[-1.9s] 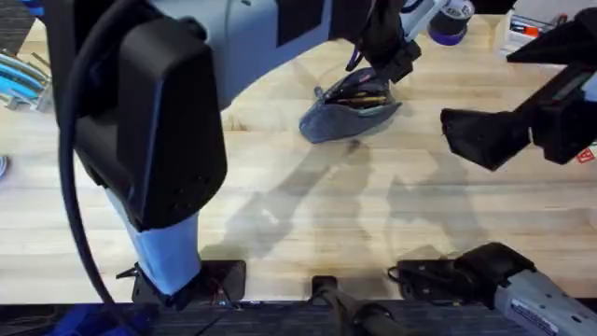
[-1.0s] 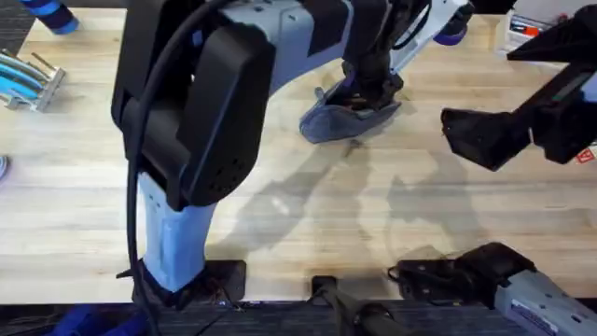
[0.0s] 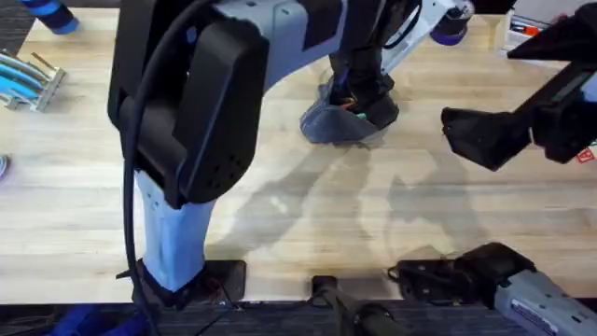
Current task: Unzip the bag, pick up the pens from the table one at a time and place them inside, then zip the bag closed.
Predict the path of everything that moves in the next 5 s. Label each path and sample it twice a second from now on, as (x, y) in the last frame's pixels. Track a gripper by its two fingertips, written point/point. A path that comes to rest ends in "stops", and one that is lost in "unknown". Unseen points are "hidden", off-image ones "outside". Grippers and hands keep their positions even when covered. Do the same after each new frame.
robot's left gripper: (351, 89)/(376, 119) (336, 76)/(362, 108) (333, 65)/(356, 103) (284, 68)/(303, 109) (241, 89)/(251, 134) (236, 84)/(245, 128) (251, 91)/(258, 128) stops
robot's right gripper: (444, 105)/(507, 51) (444, 105)/(507, 51) (444, 105)/(507, 51) (443, 105)/(505, 51) (426, 102)/(481, 50) (409, 72)/(465, 28) (372, 55)/(419, 25) (337, 60)/(381, 50) (316, 74)/(358, 70) (302, 79)/(342, 75) (294, 87)/(330, 75)

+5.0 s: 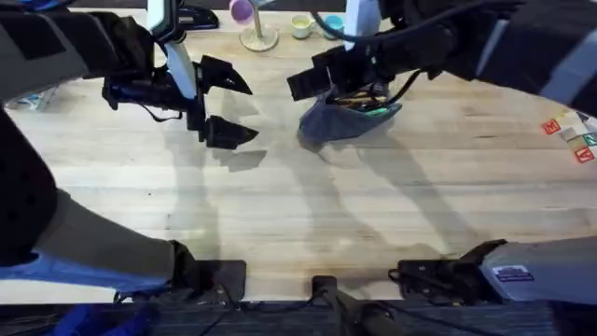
robot's left gripper: (252, 93)/(259, 129) (252, 93)/(259, 129) (252, 93)/(259, 129) (252, 93)/(259, 129) (266, 93)/(270, 131) (296, 78)/(300, 117) (313, 85)/(318, 113) (318, 101)/(318, 101) stops
robot's right gripper: (294, 87)/(330, 75) (297, 96)/(323, 86) (311, 91)/(311, 91) (311, 91)/(311, 91) (316, 78)/(316, 78) (316, 79)/(316, 79) (316, 79)/(316, 79) (317, 79)/(317, 79) (352, 72)/(352, 72) (402, 64)/(403, 64) (410, 60)/(410, 60)

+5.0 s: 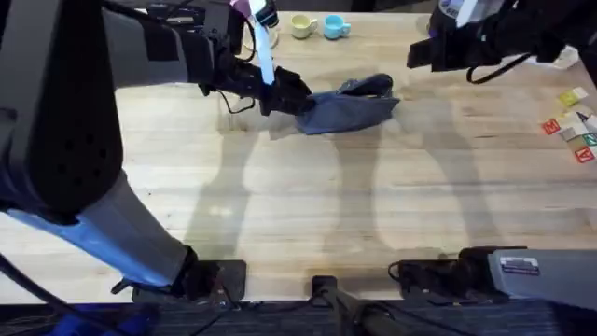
robot's left gripper: (317, 101)/(317, 101) (317, 101)/(317, 101) (312, 87)/(322, 115) (305, 82)/(317, 111) (264, 76)/(283, 104) (257, 79)/(278, 105) stops
robot's right gripper: (410, 60)/(410, 60) (384, 42)/(426, 33) (383, 46)/(425, 36) (383, 50)/(424, 45) (365, 49)/(404, 65) (357, 52)/(396, 80) (356, 56)/(392, 87) (344, 53)/(379, 83) (335, 75)/(358, 93) (346, 84)/(346, 84) (341, 79)/(341, 79)

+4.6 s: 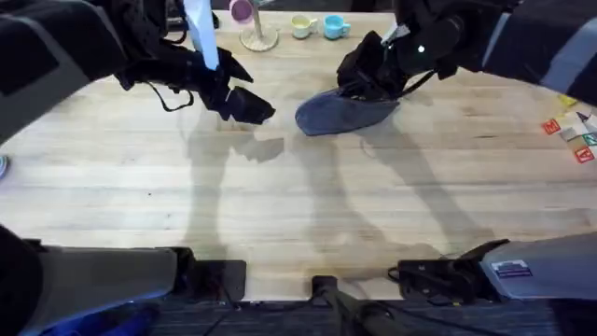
robot's left gripper: (254, 80)/(275, 106) (254, 80)/(275, 106) (287, 83)/(301, 109) (316, 88)/(324, 113) (319, 99)/(319, 99) (320, 100)/(320, 100) (320, 100)/(320, 100) (319, 101)/(320, 101) (319, 101)/(319, 101) (313, 87)/(323, 116) (297, 74)/(314, 106)
robot's right gripper: (346, 84)/(346, 84) (341, 76)/(341, 76) (341, 73)/(341, 73) (341, 73)/(341, 73) (352, 70)/(352, 70) (395, 61)/(395, 61) (410, 83)/(410, 83) (410, 76)/(422, 82) (426, 25)/(466, 44) (426, 26)/(467, 45) (425, 45)/(469, 54)

